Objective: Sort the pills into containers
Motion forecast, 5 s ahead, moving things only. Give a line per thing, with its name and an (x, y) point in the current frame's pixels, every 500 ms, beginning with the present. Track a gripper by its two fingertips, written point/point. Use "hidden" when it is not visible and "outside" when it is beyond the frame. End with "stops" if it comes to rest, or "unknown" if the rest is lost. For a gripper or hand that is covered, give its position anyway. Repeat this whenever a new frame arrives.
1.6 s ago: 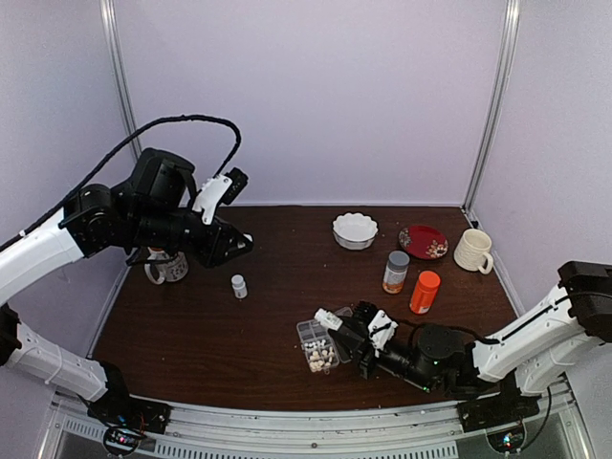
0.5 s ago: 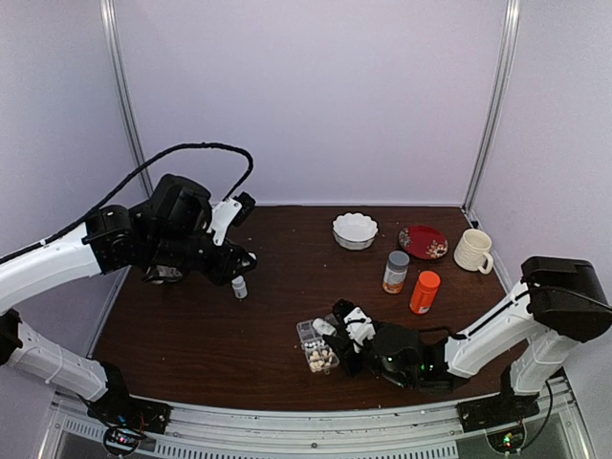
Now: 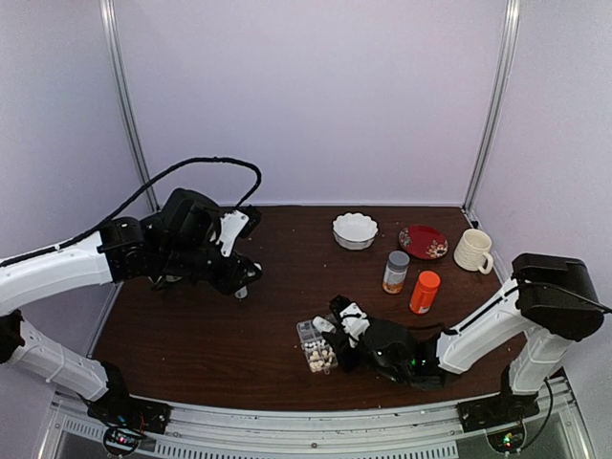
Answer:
white bottle cap: (255, 269) (254, 269) (250, 268) (241, 266) (239, 270) (245, 273) (248, 275) (249, 276) stops
robot's left gripper: (251, 269)/(258, 273) (254, 271)/(262, 275) (247, 269)/(255, 273) (228, 264)/(236, 268) (235, 269)/(243, 273) (241, 273)/(249, 277) (244, 274)/(252, 278) stops

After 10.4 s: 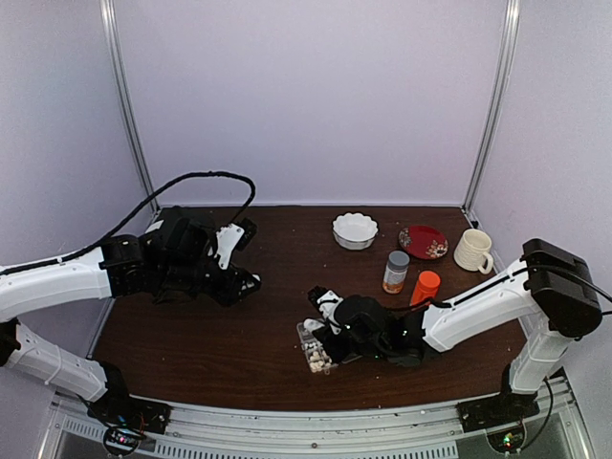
white pill bottle: (314, 326) (313, 326) (311, 326) (311, 326) (310, 327) (314, 327) (314, 325) (322, 319) (349, 284) (404, 219) (401, 199)
white bottle cap: (253, 280) (253, 280) (253, 280) (253, 280) (253, 280) (253, 280) (254, 278) (256, 276) (261, 263) (270, 235) (283, 211)
robot's left gripper: (250, 280)/(257, 284) (250, 280)/(257, 284) (250, 280)/(257, 285) (250, 280)/(257, 284) (250, 280)/(257, 284) (250, 280)/(257, 285) (250, 278)/(257, 283) (250, 279)/(257, 283) (261, 259)/(268, 263) (269, 238)/(275, 240) (281, 214)/(284, 213)
robot's right gripper: (315, 333)/(324, 326) (315, 333)/(324, 326) (313, 333)/(321, 326) (314, 334)/(322, 327) (313, 334)/(321, 327) (314, 334)/(323, 327) (313, 332)/(322, 325) (322, 330)/(331, 323) (342, 292)/(350, 284) (435, 207)/(440, 195) (405, 214)/(409, 198)

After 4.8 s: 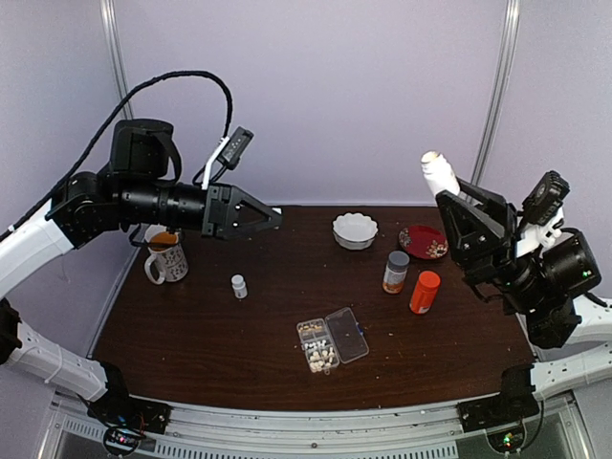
white pill bottle: (440, 175) (344, 233) (335, 227) (331, 217) (328, 224) (325, 230) (324, 233) (323, 234) (320, 231) (318, 243) (324, 249)
white bottle cap: (276, 216) (296, 204) (305, 205) (307, 210) (306, 217) (306, 224) (305, 227) (306, 230) (303, 226) (301, 237) (309, 244)
robot's left gripper: (276, 219)/(280, 220) (299, 205)/(300, 201) (308, 208)/(307, 204) (309, 213)/(308, 209) (307, 220)/(307, 216) (305, 228)/(305, 224) (303, 233)/(304, 229) (306, 235)/(308, 231) (306, 233)/(307, 229) (303, 240)/(304, 240) (308, 245)/(311, 245)
robot's right gripper: (441, 195)/(444, 181) (343, 254)/(349, 236) (340, 239)/(347, 223) (334, 231)/(342, 215) (330, 240)/(337, 223) (328, 246)/(334, 228) (326, 249)/(331, 230) (326, 250)/(332, 231) (322, 250)/(327, 232) (321, 258)/(326, 243) (327, 262)/(333, 247)

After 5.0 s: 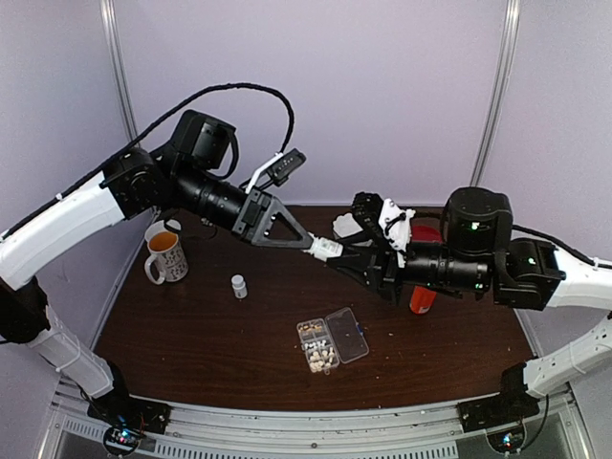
white pill bottle: (324, 249) (321, 248) (331, 224) (327, 230) (325, 233) (324, 233) (323, 228) (324, 227) (326, 225) (328, 233) (330, 242)
white bottle cap: (310, 244) (309, 244) (315, 216) (310, 225) (308, 228) (308, 229) (308, 224) (308, 220) (309, 215) (311, 224) (315, 236)
robot's left gripper: (308, 246)/(312, 246) (308, 248)/(312, 244) (315, 223)/(317, 215) (311, 231)/(312, 225) (308, 238)/(311, 231) (309, 236)/(312, 228) (307, 226)/(311, 220) (304, 223)/(308, 226) (311, 211)/(311, 220) (313, 223)/(311, 236) (316, 240)/(316, 250)
robot's right gripper: (327, 262)/(333, 247) (325, 261)/(332, 244) (331, 237)/(341, 220) (329, 244)/(336, 225) (324, 250)/(329, 231) (324, 246)/(330, 229) (325, 237)/(330, 219) (323, 239)/(327, 228) (328, 232)/(329, 223) (331, 244)/(331, 232) (332, 255)/(334, 240)

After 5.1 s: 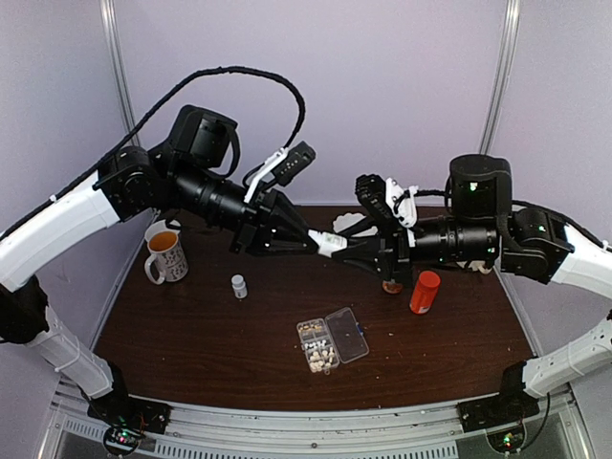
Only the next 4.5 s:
white pill bottle: (331, 245) (326, 241) (331, 228) (336, 227) (331, 228) (323, 232) (320, 240) (317, 248) (315, 251) (312, 251)
white bottle cap: (317, 239) (312, 233) (316, 219) (324, 219) (317, 221) (311, 226) (307, 233) (302, 240) (300, 244) (298, 246)
robot's left gripper: (318, 242)/(317, 251) (319, 241)/(319, 254) (316, 235)/(320, 263) (298, 208)/(304, 223) (307, 217)/(317, 219) (307, 220)/(314, 222) (308, 224)/(312, 225) (303, 233)/(304, 239) (304, 235)/(299, 252) (300, 240)/(294, 259)
robot's right gripper: (332, 256)/(334, 241) (328, 252)/(332, 239) (333, 239)/(337, 227) (341, 240)/(345, 228) (333, 242)/(337, 228) (325, 243)/(329, 229) (325, 244)/(329, 230) (320, 252)/(322, 240) (323, 258)/(321, 250) (322, 253)/(319, 252)

